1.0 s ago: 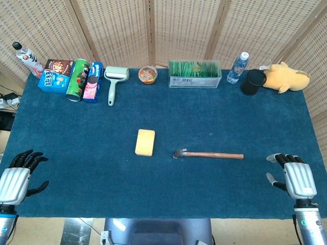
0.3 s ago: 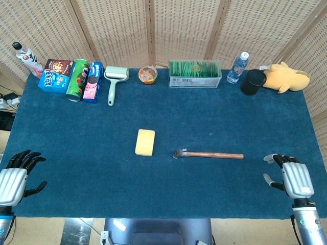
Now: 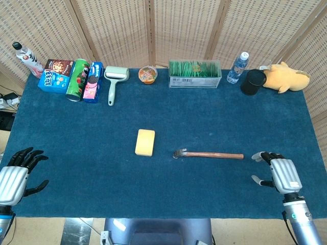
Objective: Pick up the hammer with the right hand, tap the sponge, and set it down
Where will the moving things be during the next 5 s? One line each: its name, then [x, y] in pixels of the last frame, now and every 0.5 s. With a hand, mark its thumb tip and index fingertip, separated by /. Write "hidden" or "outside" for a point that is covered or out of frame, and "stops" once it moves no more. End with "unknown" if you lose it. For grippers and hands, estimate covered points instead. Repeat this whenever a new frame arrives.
hammer with wooden handle: [208, 155] [208, 155] [208, 155] [208, 156] [208, 153] [205, 151] [201, 153] [182, 151] [177, 153] [179, 155] [171, 154]
left robot hand: [48, 181]/[48, 158] [53, 177]/[55, 153] [53, 174]/[55, 150] [48, 172]/[48, 149] [38, 172]/[37, 149] [34, 174]/[32, 151] [34, 175]/[33, 152] [32, 177]/[30, 154] [29, 176]/[27, 153] [30, 175]/[29, 152] [34, 176]/[32, 153]
right robot hand: [252, 177]/[252, 158] [224, 163]/[222, 152] [205, 158]/[203, 148] [198, 159]/[198, 151] [193, 156]/[195, 150] [187, 149]/[192, 144] [183, 151]/[190, 146] [166, 147]/[174, 142] [160, 152]/[166, 147] [163, 156]/[167, 151] [154, 152]/[161, 147]

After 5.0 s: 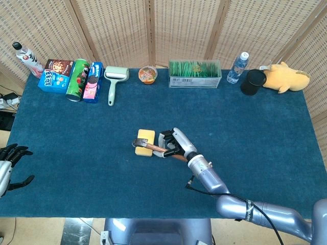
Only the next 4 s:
hammer with wooden handle: [171, 154] [174, 152] [188, 149] [190, 149] [201, 154] [216, 156] [218, 158] [217, 160] [216, 164]
left robot hand: [34, 176]/[32, 153] [33, 177]/[32, 154] [33, 177]/[32, 155] [34, 178]/[33, 155] [37, 179]/[36, 156] [39, 180]/[39, 157] [41, 181]/[41, 158] stops
right robot hand: [154, 152]/[161, 147] [157, 151]/[165, 146] [171, 151]/[174, 146] [172, 149]/[176, 143] [181, 152]/[187, 147] [196, 155]/[200, 147] [202, 156]/[200, 135] [212, 154]/[211, 135] [224, 152]/[226, 142]

